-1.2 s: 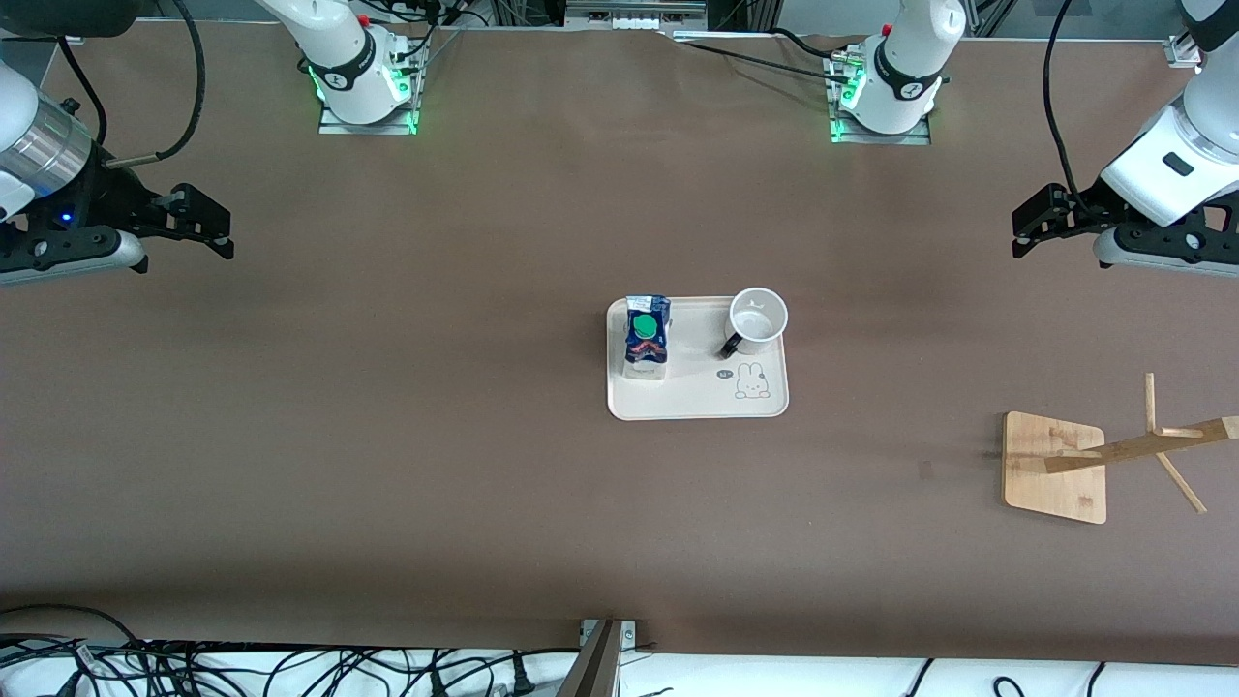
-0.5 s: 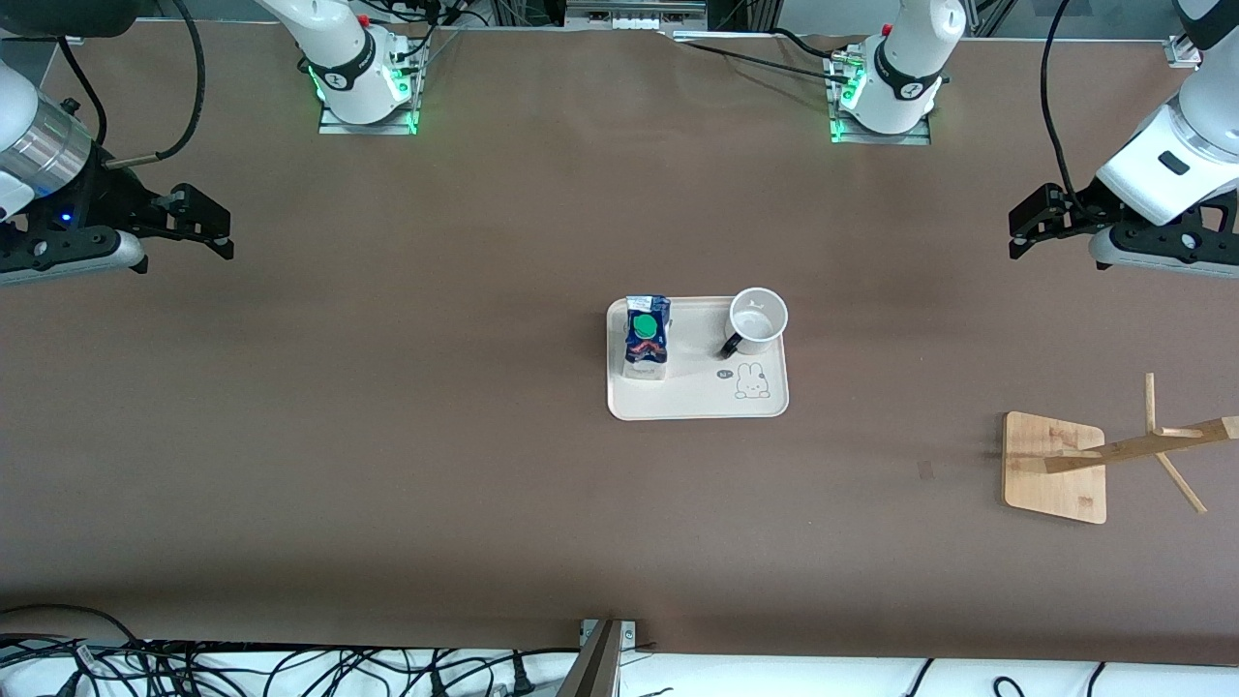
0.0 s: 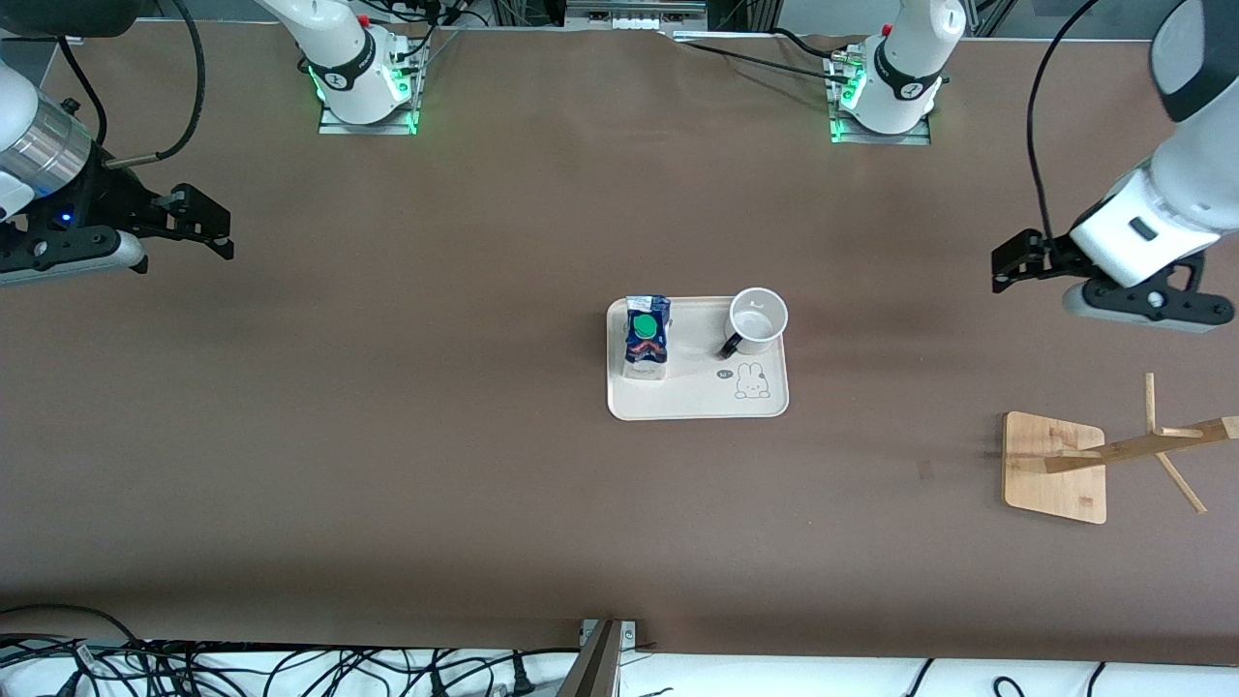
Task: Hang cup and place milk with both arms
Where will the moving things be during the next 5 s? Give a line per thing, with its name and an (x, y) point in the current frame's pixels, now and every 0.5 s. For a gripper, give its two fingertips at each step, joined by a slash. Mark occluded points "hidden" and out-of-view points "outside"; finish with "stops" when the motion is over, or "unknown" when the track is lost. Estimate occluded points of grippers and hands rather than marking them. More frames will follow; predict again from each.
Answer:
white smiley mug: (757, 319) (757, 319) (757, 319) (762, 327) (769, 336) (804, 353) (969, 397) (1047, 400) (1126, 402) (1148, 431) (1148, 462)
robot's left gripper: (995, 286)/(1071, 297) (876, 317)/(941, 321) (738, 293)/(788, 318) (720, 289)/(762, 316) (732, 307)/(749, 319) (750, 332)/(753, 334) (949, 376)/(954, 377) (1088, 387)/(1092, 387) (1114, 397)/(1118, 397) (1140, 386)/(1145, 386) (1116, 369)/(1156, 366)
robot's right gripper: (149, 267)/(227, 254) (149, 267)/(227, 254) (149, 267)/(227, 255) (149, 267)/(227, 255) (149, 267)/(227, 255) (149, 268)/(228, 256) (205, 257)/(278, 239) (376, 270)/(442, 249) (569, 291)/(631, 283) (604, 305)/(663, 300) (606, 314)/(665, 309)

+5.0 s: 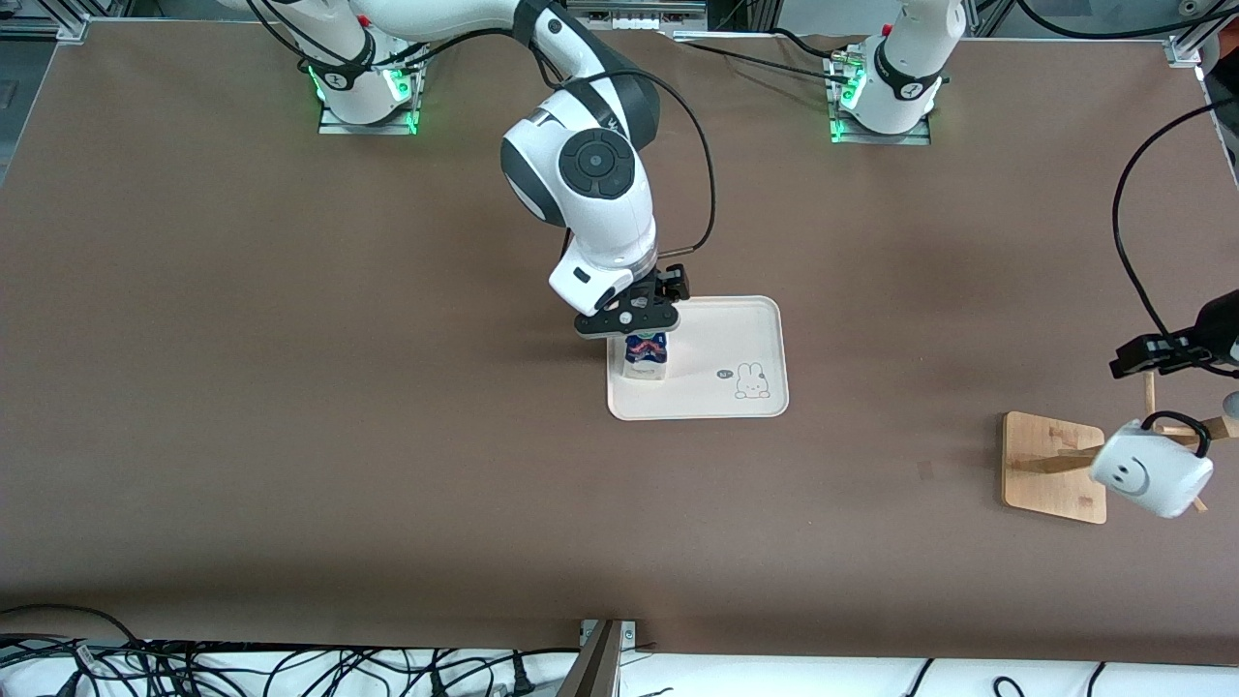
white smiley mug: (1152, 467) (1137, 451) (1135, 449) stops
blue and white milk carton: (647, 335) (647, 335) (647, 335) (637, 336) (543, 350) (424, 359) (312, 364) (310, 353) stops
robot's left gripper: (1117, 370)/(1154, 367) (1089, 329)/(1165, 329) (1058, 308)/(1136, 312) (1045, 291)/(1127, 294) (1031, 273)/(1110, 278) (1023, 268)/(1102, 273) (1015, 264)/(1091, 271) (1011, 267)/(1086, 273) stops
robot's right gripper: (607, 313)/(666, 308) (613, 331)/(671, 325) (620, 334)/(667, 330) (620, 334)/(651, 332) (540, 332)/(575, 326) (354, 381)/(390, 372) (266, 355)/(301, 349) (274, 341)/(308, 336) (254, 342)/(312, 334) (207, 335)/(274, 322) (126, 253)/(202, 239)

